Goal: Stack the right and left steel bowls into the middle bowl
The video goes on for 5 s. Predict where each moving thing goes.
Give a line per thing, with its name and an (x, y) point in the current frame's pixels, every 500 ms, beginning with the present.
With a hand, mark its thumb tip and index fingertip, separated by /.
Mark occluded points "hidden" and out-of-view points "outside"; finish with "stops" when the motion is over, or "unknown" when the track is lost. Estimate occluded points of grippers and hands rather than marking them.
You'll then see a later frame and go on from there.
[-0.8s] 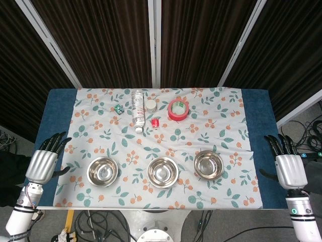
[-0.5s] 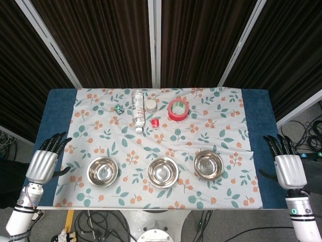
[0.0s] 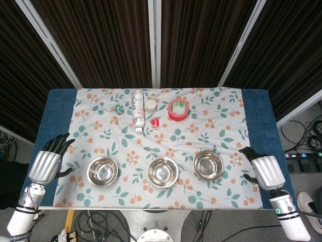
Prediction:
steel bowl: (208, 165) (208, 165) (208, 165) (208, 165) (208, 164) (206, 162) (192, 157) (174, 160) (164, 168) (163, 172) (163, 172)
left robot hand: (72, 169)/(74, 140) (71, 170)/(73, 141) (70, 169)/(72, 140) (69, 168)/(71, 139) (69, 168)/(71, 139) (69, 168)/(70, 139) (67, 167)/(68, 137) (62, 165)/(61, 135) (58, 164)/(57, 134) (62, 167)/(62, 138) (80, 182)/(88, 159)
right robot hand: (244, 175)/(239, 151) (228, 181)/(222, 162) (217, 182)/(211, 166) (211, 180)/(206, 167) (209, 178)/(205, 167) (207, 174)/(205, 166) (197, 171)/(193, 162) (179, 174)/(174, 165) (172, 179)/(165, 169) (184, 180)/(171, 163) (208, 166)/(198, 141)

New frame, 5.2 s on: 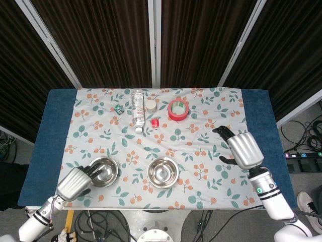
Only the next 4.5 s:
steel bowl: (103, 171) (103, 171) (103, 171) (103, 171) (104, 170) (104, 169) (120, 168) (148, 168) (161, 170) (163, 172)
left robot hand: (90, 190)/(102, 171) (93, 195)/(107, 178) (92, 189)/(102, 175) (96, 185)/(105, 174) (97, 184)/(106, 173) (98, 184)/(106, 173) (114, 182)/(123, 172) (142, 183)/(150, 173) (149, 182)/(157, 172) (135, 174)/(143, 162)
right robot hand: (220, 157)/(213, 131) (230, 156)/(225, 129) (230, 156)/(225, 130) (234, 158)/(229, 132) (236, 159)/(232, 133) (238, 159)/(234, 133) (243, 154)/(242, 127) (253, 150)/(255, 122) (259, 150)/(263, 121) (261, 152)/(264, 123)

